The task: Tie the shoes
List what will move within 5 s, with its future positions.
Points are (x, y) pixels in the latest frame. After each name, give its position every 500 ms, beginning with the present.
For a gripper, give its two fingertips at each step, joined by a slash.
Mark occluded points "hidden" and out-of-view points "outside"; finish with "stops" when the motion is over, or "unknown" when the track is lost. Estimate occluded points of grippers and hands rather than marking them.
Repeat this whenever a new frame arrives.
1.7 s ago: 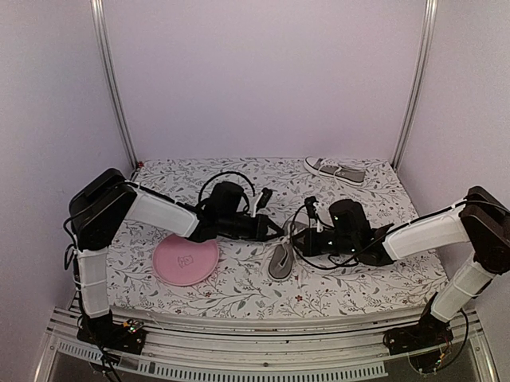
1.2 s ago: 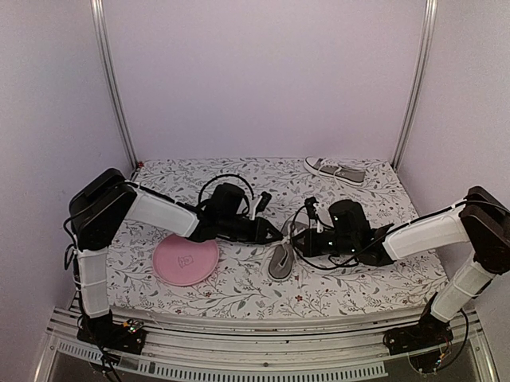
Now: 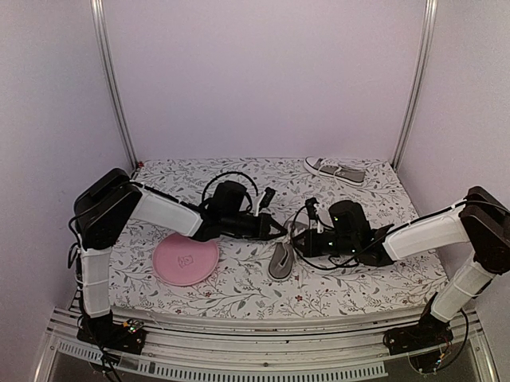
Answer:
robot's left gripper: (285, 232)/(285, 232) (285, 231)/(286, 231) (283, 231)/(284, 231) (275, 230)/(281, 230) (275, 228)/(279, 228) (274, 242)/(278, 242) (276, 244)/(281, 244) (285, 238)/(285, 238) (292, 249)/(292, 249) (279, 243)/(279, 243) (277, 240)/(278, 240)

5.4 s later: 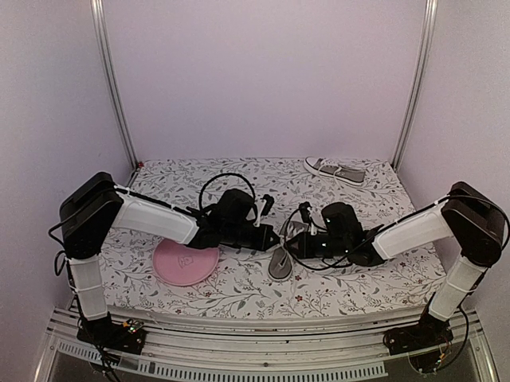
robot's left gripper: (278, 240)/(278, 240) (279, 242)/(280, 242) (278, 249)/(280, 249) (263, 229)/(271, 230) (274, 240)/(279, 240) (275, 242)/(280, 242) (275, 240)/(279, 239) (275, 240)/(280, 239) (276, 240)/(281, 239) (278, 239)/(282, 238) (280, 240)/(283, 239)

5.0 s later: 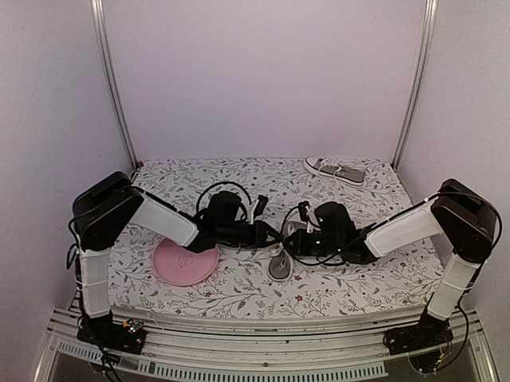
robot's left gripper: (280, 240)/(283, 239) (283, 243)/(285, 243) (284, 243)/(284, 243) (279, 240)/(279, 240) (278, 242)/(278, 242) (281, 239)/(281, 239) (279, 240)/(279, 240) (280, 238)/(280, 238) (278, 245)/(278, 245) (269, 234)/(275, 233) (272, 238)/(278, 237)
robot's right gripper: (284, 242)/(285, 242) (285, 243)/(285, 243) (290, 242)/(298, 243) (285, 245)/(294, 245) (283, 244)/(287, 244) (285, 241)/(286, 241) stops

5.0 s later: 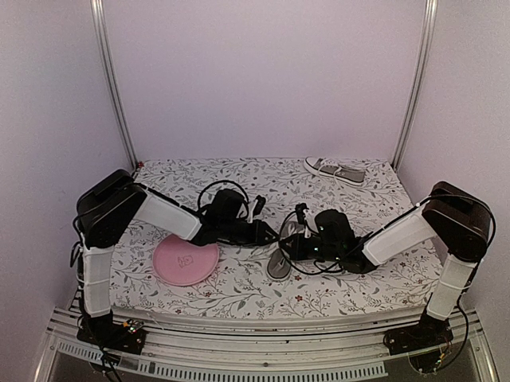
robot's left gripper: (272, 239)/(278, 238) (260, 245)/(270, 244) (261, 261)/(266, 261) (283, 277)/(285, 277) (279, 265)/(282, 267) (274, 239)/(279, 239) (280, 241)/(284, 241) stops
robot's right gripper: (281, 243)/(282, 243) (282, 244)/(283, 244) (283, 243)/(284, 243) (286, 246)/(287, 246) (292, 247)/(293, 247) (295, 245)/(296, 245) (294, 246)/(294, 246) (292, 245)/(293, 245) stops

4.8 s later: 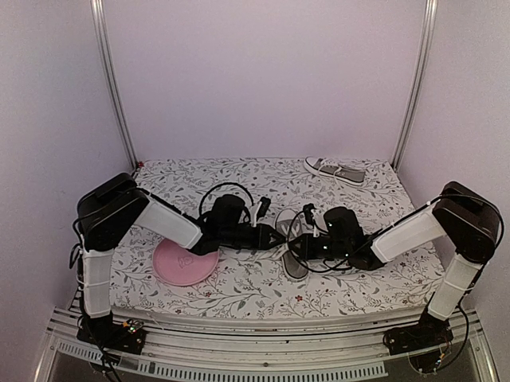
robot's left gripper: (280, 240)/(284, 239) (285, 242)/(287, 242) (285, 235)/(285, 235) (285, 237)/(285, 237) (285, 238)/(285, 238) (286, 255)/(286, 255) (274, 219)/(281, 218) (277, 238)/(281, 237) (281, 239)/(284, 238) (281, 238)/(284, 238) (286, 242)/(288, 241)

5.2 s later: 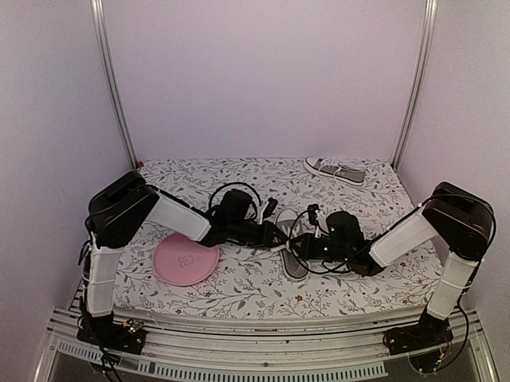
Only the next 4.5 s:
robot's left gripper: (286, 242)/(289, 241) (285, 242)/(288, 242) (284, 242)/(288, 241) (283, 241)/(288, 240) (289, 240)/(292, 239) (279, 247)/(280, 247) (270, 249)/(275, 247) (273, 235)/(282, 235) (278, 248)/(284, 248) (269, 259)/(278, 257)
robot's right gripper: (290, 242)/(291, 242) (290, 242)/(291, 242) (290, 242)/(291, 242) (290, 241)/(291, 242) (290, 242)/(291, 242) (293, 245)/(294, 245) (294, 247)/(295, 247) stops

